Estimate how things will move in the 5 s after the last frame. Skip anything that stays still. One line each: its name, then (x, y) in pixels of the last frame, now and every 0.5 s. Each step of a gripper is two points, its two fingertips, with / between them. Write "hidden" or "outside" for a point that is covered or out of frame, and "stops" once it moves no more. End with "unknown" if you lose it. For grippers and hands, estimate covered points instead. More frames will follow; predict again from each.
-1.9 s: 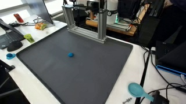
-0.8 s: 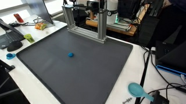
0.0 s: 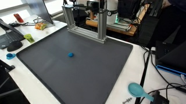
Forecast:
wooden hand roller: (92, 21) (92, 21) (92, 21) (92, 21) (92, 21) (92, 21) (91, 21) (89, 22) (85, 22) (80, 23) (79, 23)
gripper: outside outside/(94, 1) (85, 1)/(94, 2) (86, 3)/(96, 4) (87, 4)/(96, 6) (88, 6)/(95, 7) (89, 7)/(93, 8) (86, 6)/(91, 7) (81, 5)/(86, 5) (75, 7)/(81, 8) (75, 7)/(81, 8)

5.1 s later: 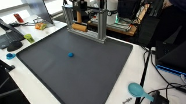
wooden hand roller: (79, 23) (76, 28) (72, 35) (68, 42) (68, 46) (68, 48) (69, 49) stops
gripper: (75, 7)/(81, 8) (72, 12)/(78, 13) (64, 19)/(70, 20) (61, 28)/(67, 29) (62, 34)/(67, 36) (63, 37)/(68, 38) (63, 37)/(68, 39) (63, 38)/(68, 39) stops

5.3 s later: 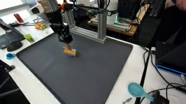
wooden hand roller: (69, 50) (69, 51) (68, 52) (69, 51) (70, 50) (70, 51) (69, 51) (72, 50) (74, 48) (77, 39) (75, 29)
gripper: (63, 39)/(67, 40) (62, 40)/(67, 41) (62, 40)/(66, 42) (62, 40)/(67, 41) (63, 39)/(68, 40) (62, 41)/(67, 42) (63, 40)/(68, 41) (64, 39)/(69, 40) (67, 38)/(71, 39) (69, 27)/(75, 28) (67, 15)/(75, 15)

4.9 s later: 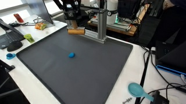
wooden hand roller: (76, 29) (74, 29) (72, 34) (67, 41) (68, 46) (69, 49) (69, 50) stops
gripper: (68, 16)/(75, 16) (66, 14)/(73, 14) (62, 17)/(70, 16) (57, 28)/(65, 26) (61, 36)/(67, 34) (61, 40)/(67, 38) (61, 41)/(67, 39) stops

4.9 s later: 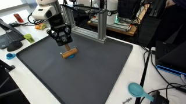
wooden hand roller: (69, 51) (69, 52) (70, 52) (70, 53) (71, 53) (72, 55) (71, 55) (71, 54) (70, 54) (70, 53) (69, 52)
gripper: (62, 43)/(68, 40) (63, 43)/(69, 41) (63, 43)/(69, 41) (64, 44)/(70, 41) (65, 45)/(70, 42) (65, 46)/(71, 43) (64, 46)/(70, 43) (64, 45)/(70, 43) (63, 45)/(70, 42) (63, 44)/(69, 42) (62, 43)/(68, 41)

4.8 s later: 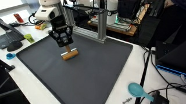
gripper: (62, 44)/(69, 41) (62, 43)/(68, 41) (61, 43)/(67, 40) (61, 44)/(67, 41) (62, 45)/(67, 41) (62, 45)/(67, 42) (62, 46)/(68, 42) (64, 46)/(69, 43) (64, 46)/(69, 43) stops

